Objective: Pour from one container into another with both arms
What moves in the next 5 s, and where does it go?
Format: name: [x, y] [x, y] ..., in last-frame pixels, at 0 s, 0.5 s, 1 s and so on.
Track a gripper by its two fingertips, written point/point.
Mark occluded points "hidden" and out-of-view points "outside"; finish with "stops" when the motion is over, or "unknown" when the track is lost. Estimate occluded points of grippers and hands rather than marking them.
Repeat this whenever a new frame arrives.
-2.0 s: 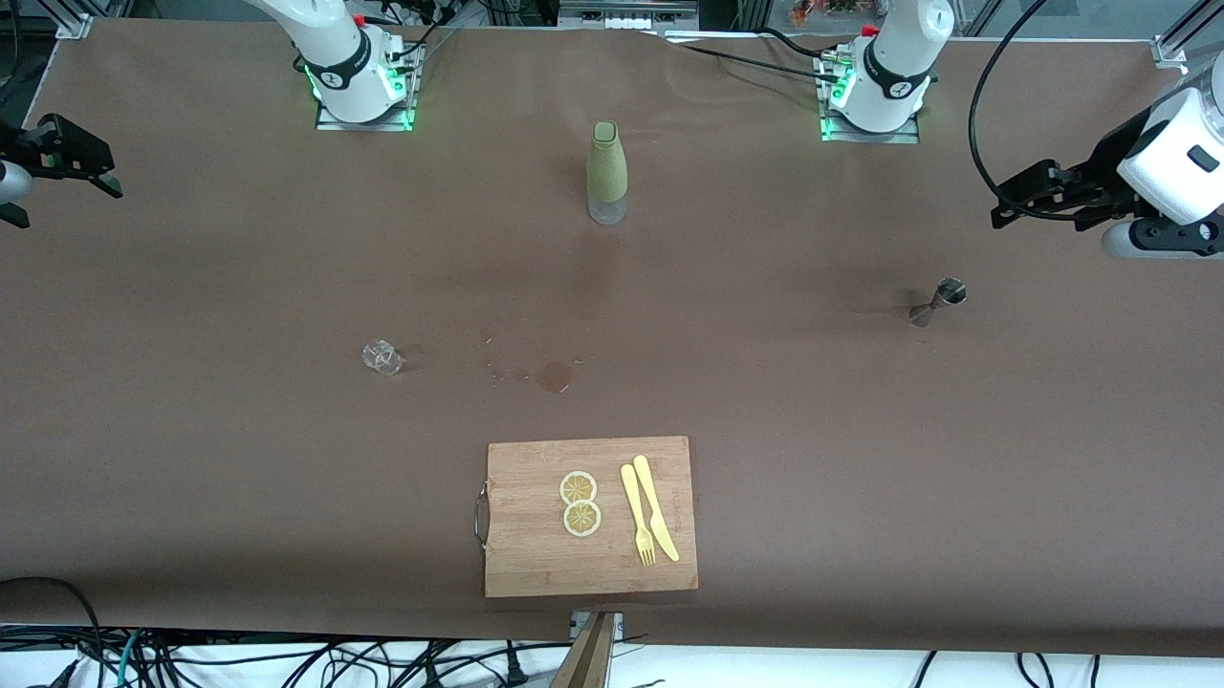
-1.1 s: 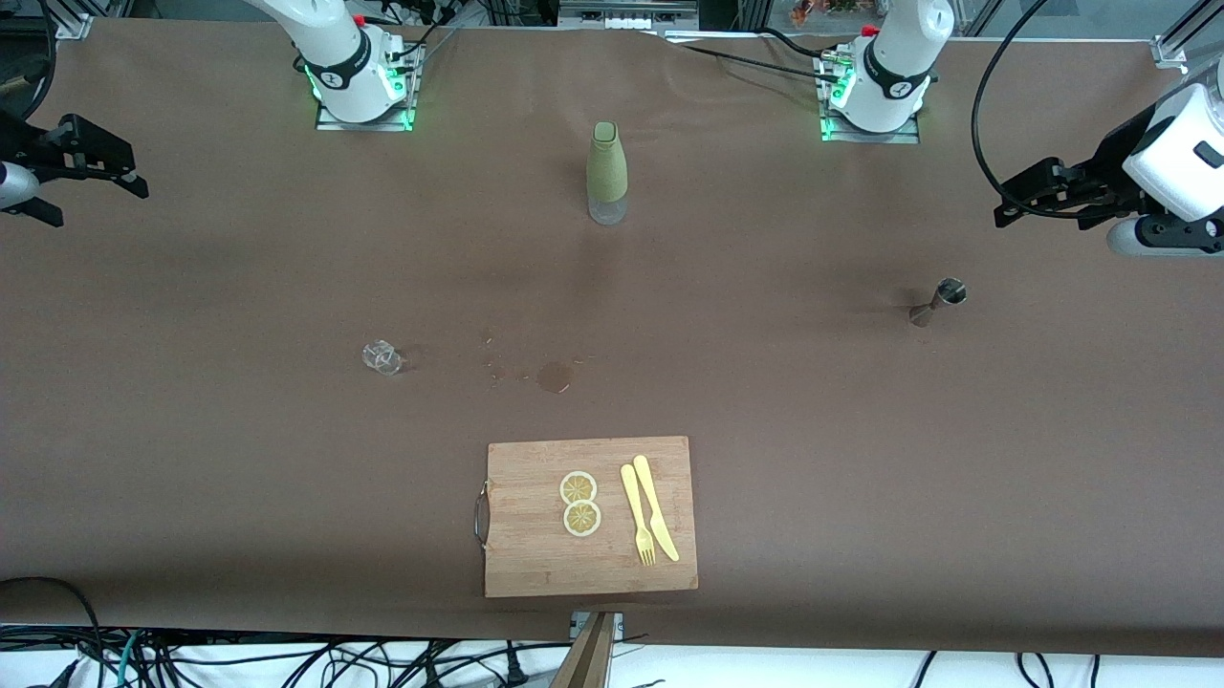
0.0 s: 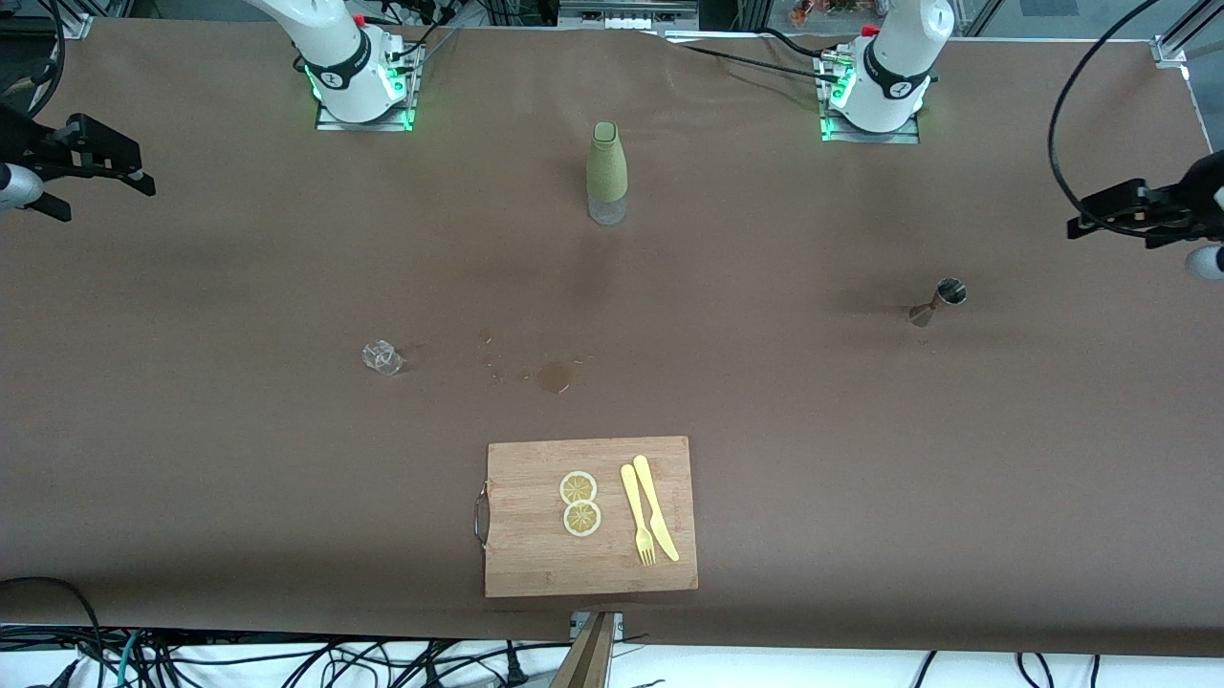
robot's left gripper: [1077, 237]/[1148, 247] [1113, 222]/[1171, 254] [1103, 225]/[1117, 281] [1048, 264]/[1040, 318] [1000, 279]/[995, 330] [974, 273]/[975, 320] [943, 277]/[947, 325] [922, 281]/[924, 328] [922, 281]/[924, 328] [918, 290]/[919, 319] [919, 298]/[920, 310]
robot's right gripper: [71, 213]/[149, 190] [113, 241]/[178, 197] [144, 307]/[186, 248] [221, 346]/[238, 284] [294, 368]/[297, 311] [343, 377]/[342, 326] [364, 376]/[364, 328] [386, 379]/[387, 333] [397, 382]/[399, 335] [408, 378]/[408, 335] [414, 364]/[414, 349]

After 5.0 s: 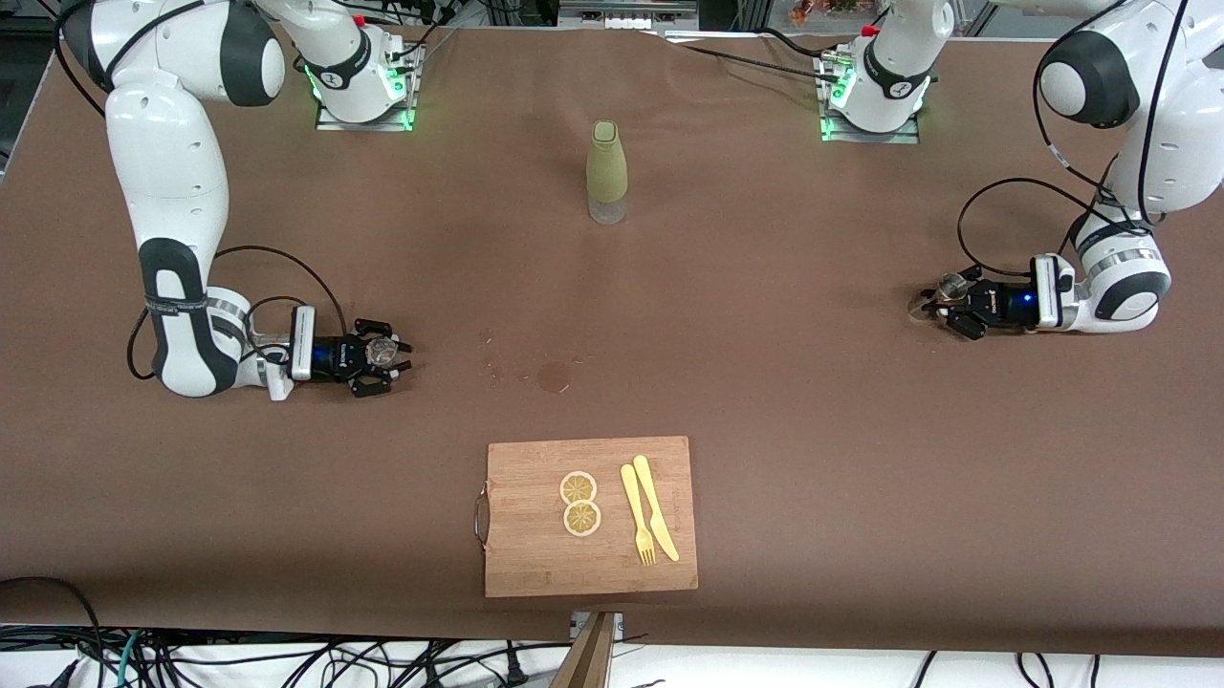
small clear glass cup: [382, 355] [382, 359] [394, 363] [425, 367] [457, 372] [487, 372] [507, 367] [523, 362] [513, 357] [511, 354] [519, 350]
metal jigger: [937, 300] [921, 310] [875, 321] [775, 331] [674, 341] [590, 344] [568, 350] [557, 352] stops
robot's left gripper: [919, 298]/[920, 310] [920, 302]/[921, 313] [857, 328]/[856, 339] [717, 341]/[716, 352] [623, 345]/[623, 357] [577, 344]/[577, 355] [557, 350]/[557, 362] [547, 353]/[547, 365] stops
robot's right gripper: [414, 366]/[414, 347] [414, 363]/[414, 357] [426, 365]/[426, 358] [459, 370]/[458, 363] [490, 376]/[490, 369] [513, 382]/[513, 375] [529, 378]/[529, 371] [542, 374]/[542, 368] [526, 370]/[526, 363] stops

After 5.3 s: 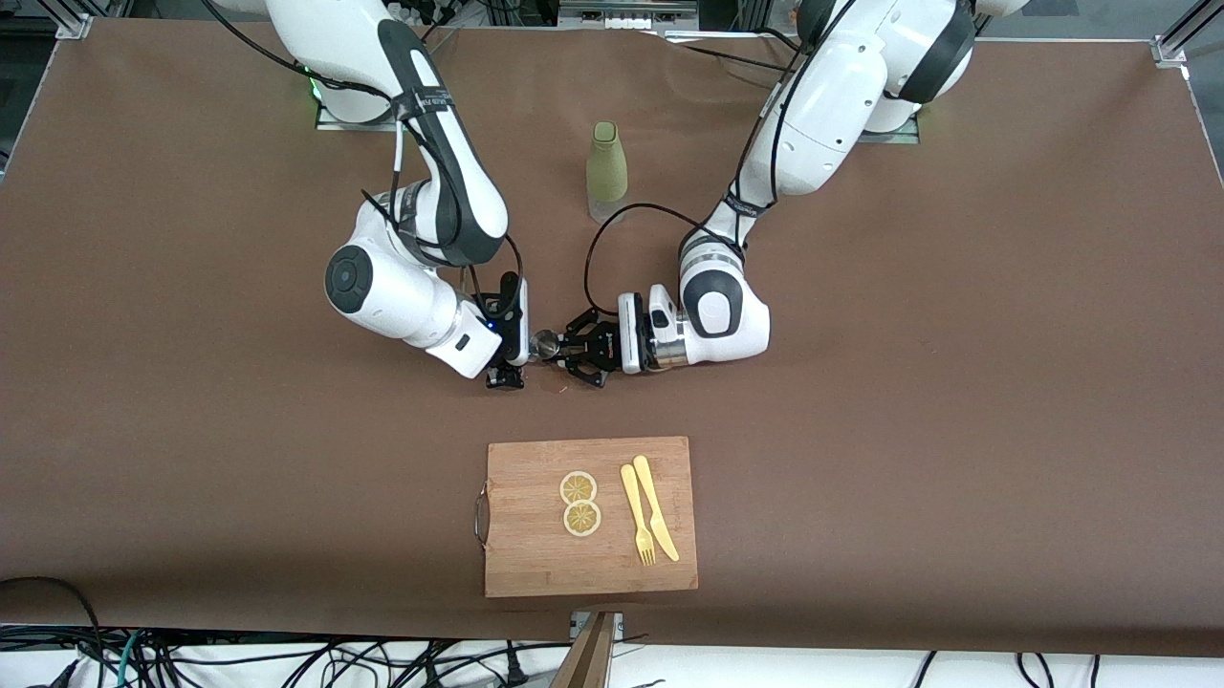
small clear glass cup: [524, 348] [524, 348] [528, 347] [535, 345] [539, 344] [539, 344] [538, 343] [534, 340] [509, 338] [459, 337] [405, 346]
metal jigger: [547, 352] [547, 352] [547, 352] [547, 352] [547, 352] [547, 352] [547, 352] [547, 352] [546, 354] [577, 362] [683, 361]
robot's left gripper: [537, 352]/[538, 364] [537, 352]/[537, 364] [537, 353]/[537, 364] [537, 353]/[537, 365] [536, 353]/[537, 365] [536, 353]/[537, 365] [536, 353]/[537, 364] [536, 353]/[537, 365] [536, 356]/[537, 368] [556, 366]/[557, 378] [667, 365]/[668, 377]
robot's right gripper: [528, 363]/[528, 356] [523, 364]/[523, 357] [521, 364]/[521, 357] [522, 363]/[522, 356] [524, 362]/[525, 355] [525, 363]/[526, 356] [527, 364]/[528, 357] [526, 358]/[526, 350] [515, 353]/[516, 346] [478, 348]/[479, 340] [432, 356]/[433, 348]

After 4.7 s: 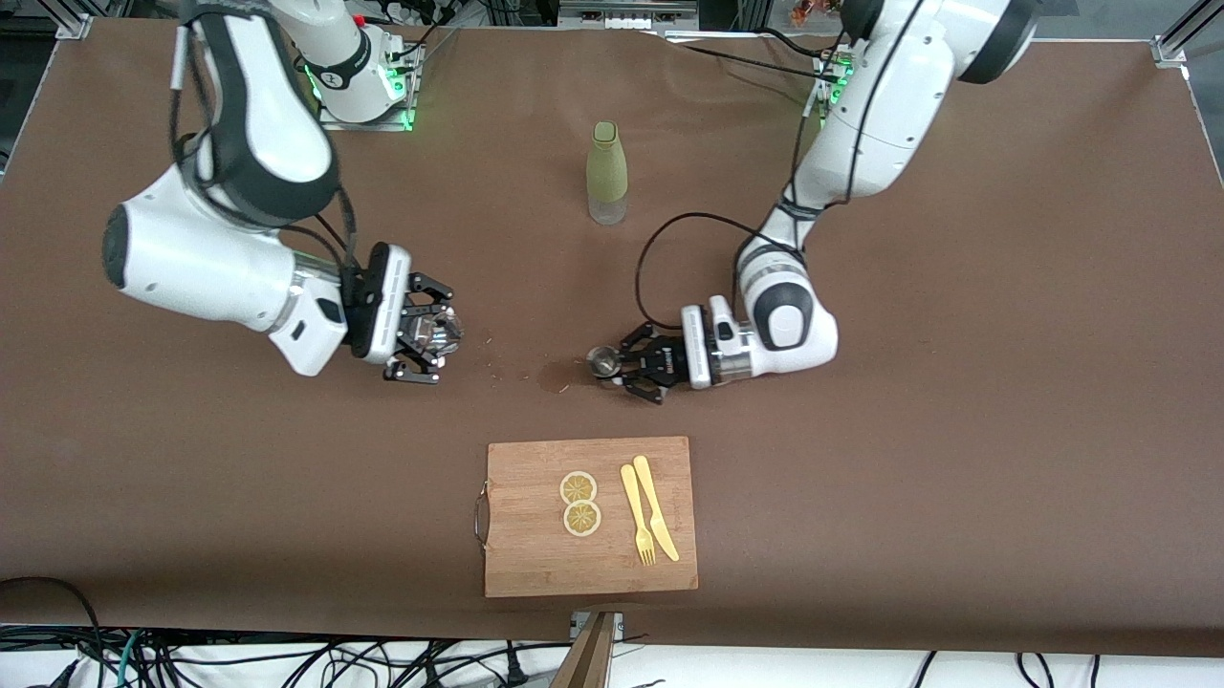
small clear glass cup: [434, 336] [380, 355] [361, 366] [363, 371] [337, 392] [344, 398] stops
metal jigger: [602, 367] [751, 356] [873, 330] [937, 298] stops
robot's left gripper: [595, 370]/[597, 382] [734, 359]/[734, 371] [879, 333]/[879, 344] [922, 299]/[923, 310] [918, 295]/[918, 306] [910, 299]/[910, 309] [919, 305]/[918, 332] [996, 295]/[987, 343] [1055, 302]/[1064, 349] [1016, 299]/[1044, 335] [987, 263]/[1039, 297]
robot's right gripper: [461, 350]/[463, 342] [409, 362]/[409, 354] [396, 372]/[395, 365] [399, 374]/[399, 367] [371, 402]/[372, 395] [376, 406]/[378, 400] [368, 422]/[377, 389] [347, 424]/[357, 390] [317, 420]/[326, 384] [203, 426]/[217, 371] [138, 401]/[167, 340]

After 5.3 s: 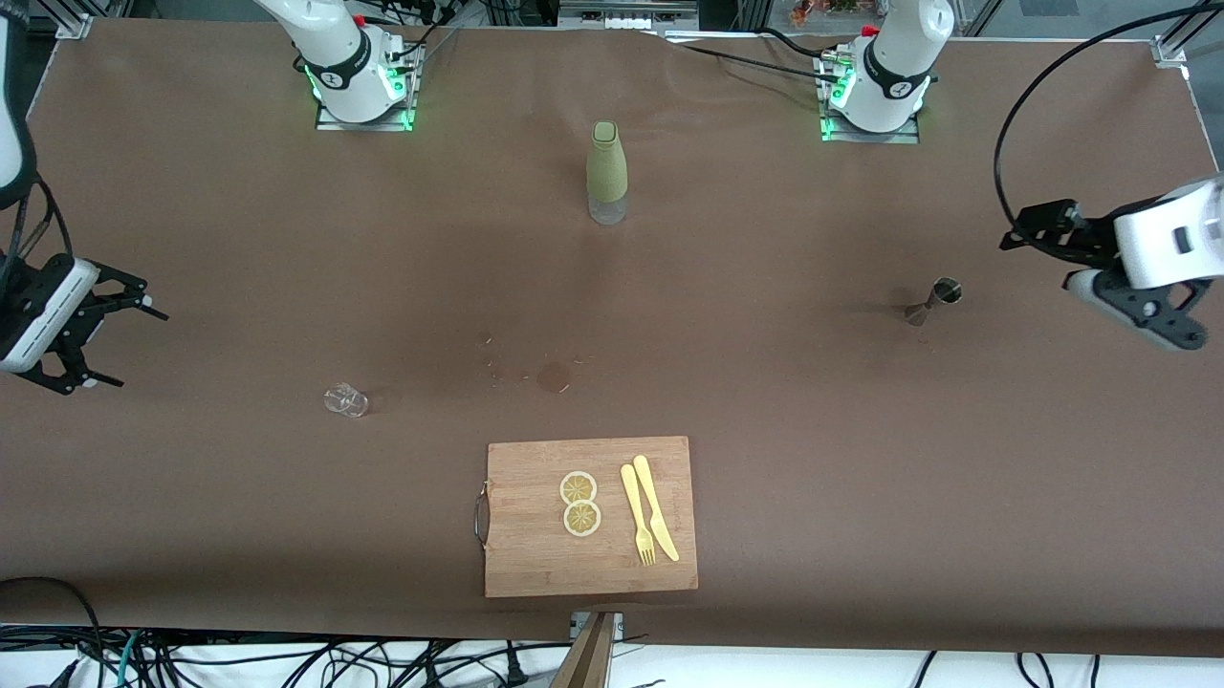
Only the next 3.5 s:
robot's left gripper: [1009, 250]/[1067, 286] [1030, 237]/[1103, 256] [1001, 222]/[1077, 229] [976, 219]/[1052, 224] [976, 220]/[1052, 225] [980, 228]/[1055, 233] stops
robot's right gripper: [119, 381]/[161, 321] [128, 359]/[182, 311] [141, 366]/[195, 321] [149, 369]/[202, 325] [160, 338]/[219, 305] [174, 327]/[239, 304] [113, 300]/[187, 276] [74, 283]/[153, 262]

